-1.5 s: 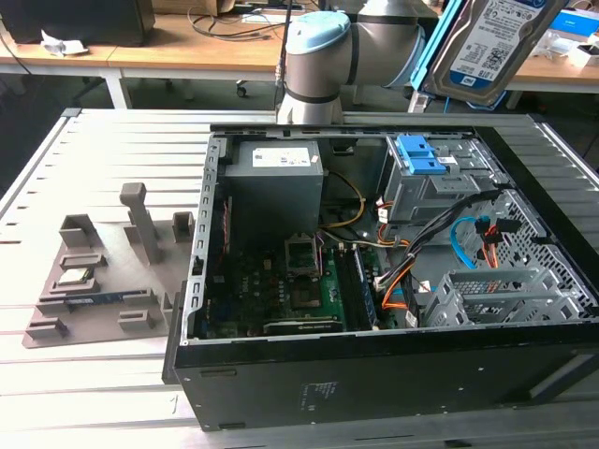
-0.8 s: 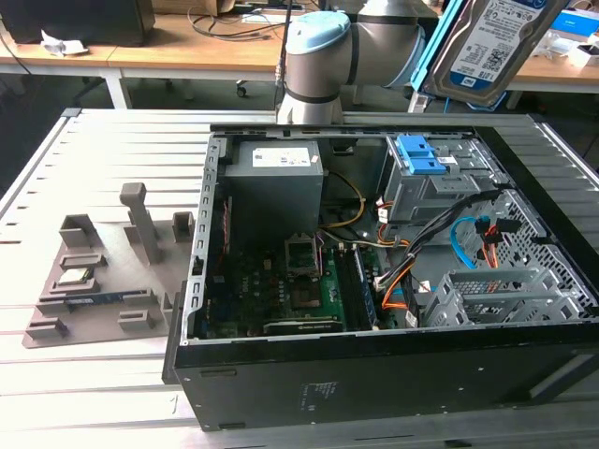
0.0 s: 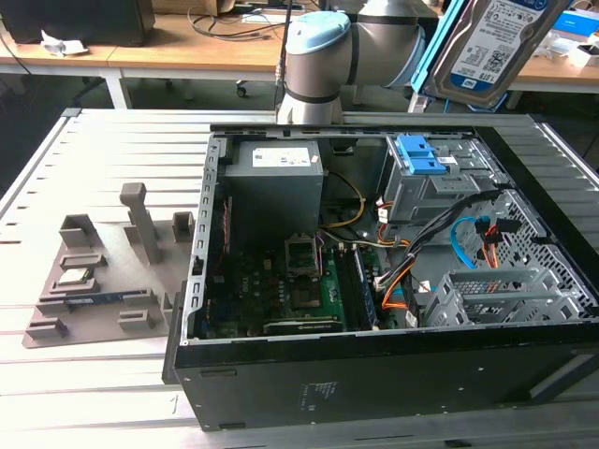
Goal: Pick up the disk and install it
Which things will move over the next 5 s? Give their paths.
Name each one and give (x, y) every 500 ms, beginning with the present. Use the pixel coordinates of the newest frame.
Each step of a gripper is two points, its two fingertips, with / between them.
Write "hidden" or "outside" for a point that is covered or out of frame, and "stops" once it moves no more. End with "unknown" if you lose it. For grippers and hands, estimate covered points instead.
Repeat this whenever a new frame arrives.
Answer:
hard disk in blue caddy: (493, 37) (495, 38) (498, 42) (502, 47) (505, 50) (507, 53) (508, 55) (510, 57) (511, 59) (513, 62) (515, 64)
black two-finger gripper: outside outside outside (533, 5)/(526, 0) (537, 8)/(529, 1) (539, 11)/(531, 2) (541, 13)/(533, 3) (543, 15)/(535, 5) (545, 18)/(537, 7) (548, 21)/(539, 9) (550, 24)/(541, 12)

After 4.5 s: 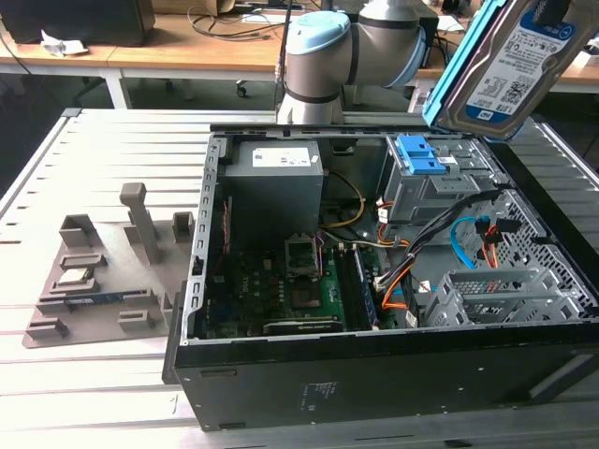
hard disk in blue caddy: (513, 62) (515, 64) (517, 67) (518, 70) (520, 72) (523, 75) (525, 78) (528, 81) (533, 87) (537, 92) (542, 100)
black two-finger gripper: (548, 21)/(539, 9) (550, 24)/(541, 12) (552, 27)/(544, 15) (555, 30)/(546, 18) (557, 33)/(549, 21) (560, 36)/(551, 24) (563, 40)/(554, 27) (566, 43)/(557, 30) (572, 49)/(562, 36) (577, 55)/(567, 42) (581, 63)/(571, 49)

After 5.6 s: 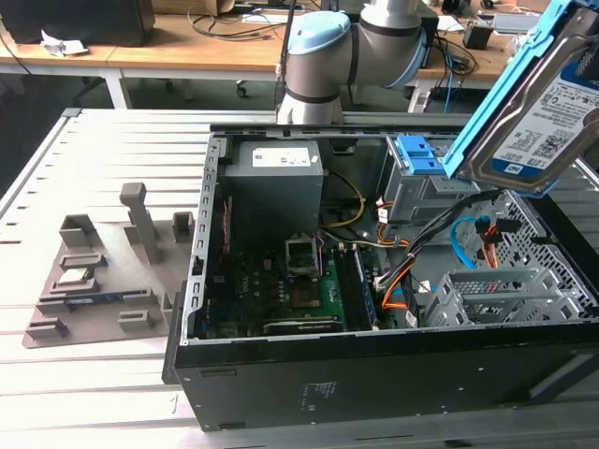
hard disk in blue caddy: (549, 110) (561, 126) (572, 142) (584, 165) (593, 193) (594, 209) (595, 222) (597, 223) (594, 216) (588, 197) (580, 179)

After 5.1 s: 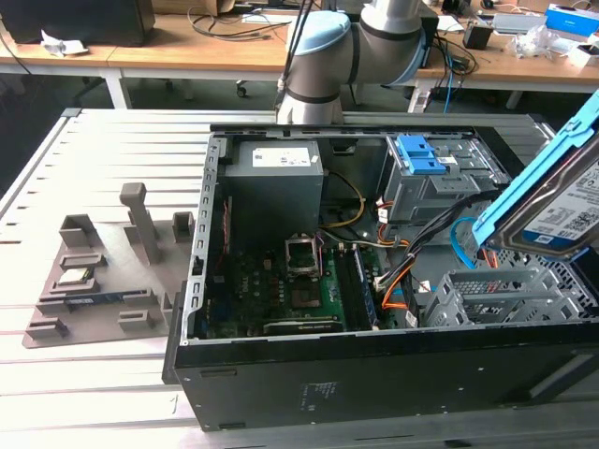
hard disk in blue caddy: (578, 175) (578, 175) (578, 175) (578, 175) (582, 183) (585, 192) (586, 198) (577, 199) (567, 205) (561, 210) (559, 214)

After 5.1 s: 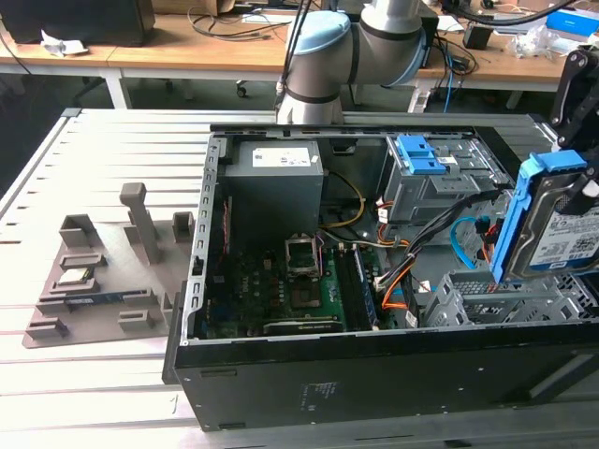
hard disk in blue caddy: (559, 214) (559, 217) (560, 219) (547, 217) (534, 215) (536, 218) (538, 222) (537, 226) (534, 231) (531, 236) (528, 240)
black two-finger gripper: (571, 209)/(561, 191) (568, 214)/(557, 195) (565, 216)/(555, 197) (562, 211)/(553, 193) (562, 207)/(553, 190) (570, 210)/(560, 193) (572, 215)/(561, 197) (569, 220)/(558, 202) (563, 226)/(553, 208) (558, 232)/(548, 214) (553, 238)/(544, 220)

